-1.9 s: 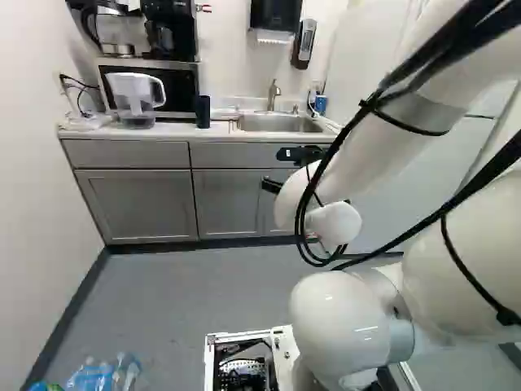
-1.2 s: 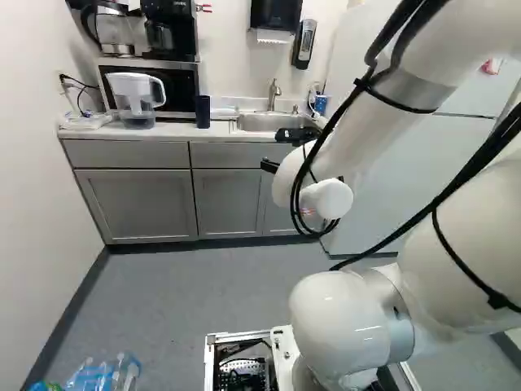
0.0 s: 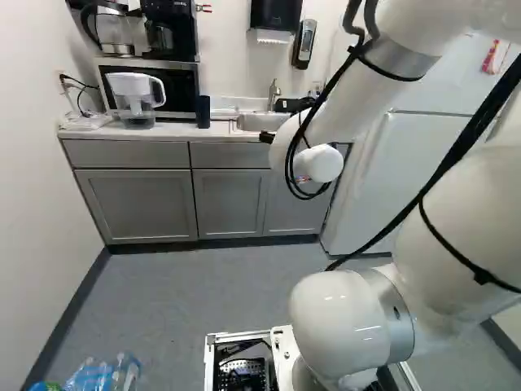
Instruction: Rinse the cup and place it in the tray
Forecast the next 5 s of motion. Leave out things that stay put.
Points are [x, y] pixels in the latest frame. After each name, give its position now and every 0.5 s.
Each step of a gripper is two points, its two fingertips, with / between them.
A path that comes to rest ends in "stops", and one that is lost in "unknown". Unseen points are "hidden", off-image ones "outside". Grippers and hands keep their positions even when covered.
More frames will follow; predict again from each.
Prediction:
black robot gripper: [264, 134]/[307, 134] [264, 125]/[305, 126] [263, 119]/[304, 120] [263, 112]/[304, 113] [263, 106]/[303, 107] [263, 100]/[303, 100] [263, 94]/[303, 94] [264, 87]/[303, 87] [265, 80]/[304, 81] [265, 75]/[304, 76] [265, 72]/[304, 73]

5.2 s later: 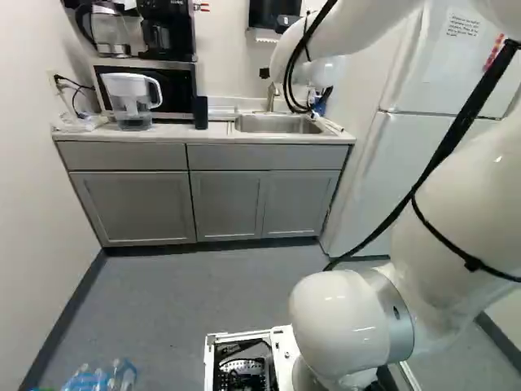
dark blue cup: [200, 112] [193, 114] [182, 117] [171, 120] [174, 122] [180, 123] [184, 124] [190, 124] [202, 125] [208, 127] [207, 130]
metal faucet handle: [273, 84] [270, 84] [265, 85] [263, 86] [271, 86] [280, 87] [286, 88] [295, 89] [310, 90] [321, 92] [323, 93]

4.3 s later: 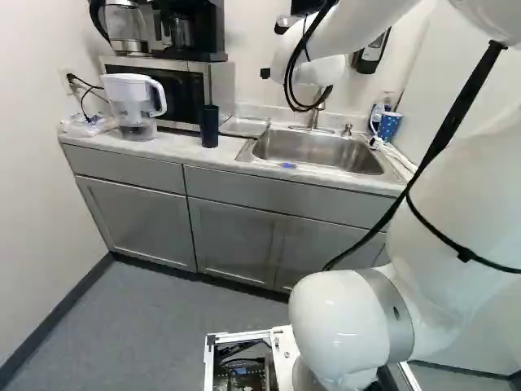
black robot gripper: [266, 72]/[305, 73] [266, 72]/[305, 73] [266, 72]/[305, 73] [267, 73]/[306, 74] [268, 73]/[307, 74] [272, 76]/[311, 77] [278, 80]/[316, 81] [282, 83]/[319, 84] [287, 86]/[322, 87] [291, 88]/[325, 88] [293, 87]/[326, 87]

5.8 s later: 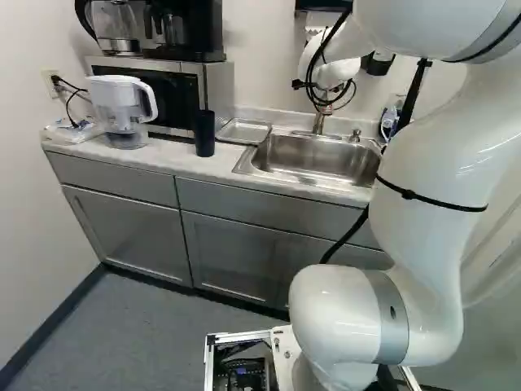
black robot gripper: [296, 86]/[328, 86] [296, 84]/[328, 84] [295, 82]/[327, 82] [290, 83]/[324, 83] [285, 83]/[321, 84] [278, 87]/[316, 87] [272, 96]/[311, 96] [271, 108]/[311, 108] [273, 120]/[312, 121] [279, 132]/[318, 135] [291, 139]/[330, 142]

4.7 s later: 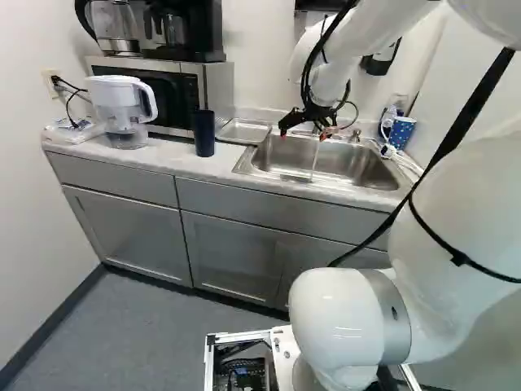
black robot gripper: [283, 137]/[322, 140] [296, 140]/[335, 143] [304, 141]/[343, 144] [308, 142]/[347, 145] [302, 141]/[341, 144] [290, 141]/[330, 143] [277, 142]/[316, 143] [264, 143]/[303, 142] [251, 145]/[290, 141] [237, 147]/[277, 141] [223, 148]/[261, 140]

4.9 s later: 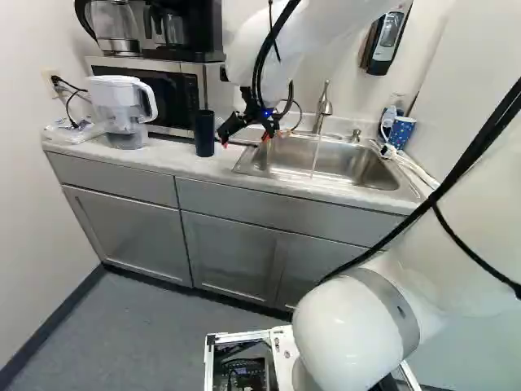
black robot gripper: [225, 148]/[264, 140] [211, 149]/[248, 139] [201, 149]/[239, 139] [198, 148]/[236, 138] [194, 148]/[232, 138] [190, 147]/[228, 137] [187, 143]/[225, 135] [185, 141]/[223, 134] [183, 139]/[222, 132] [182, 137]/[221, 131] [187, 135]/[214, 132]

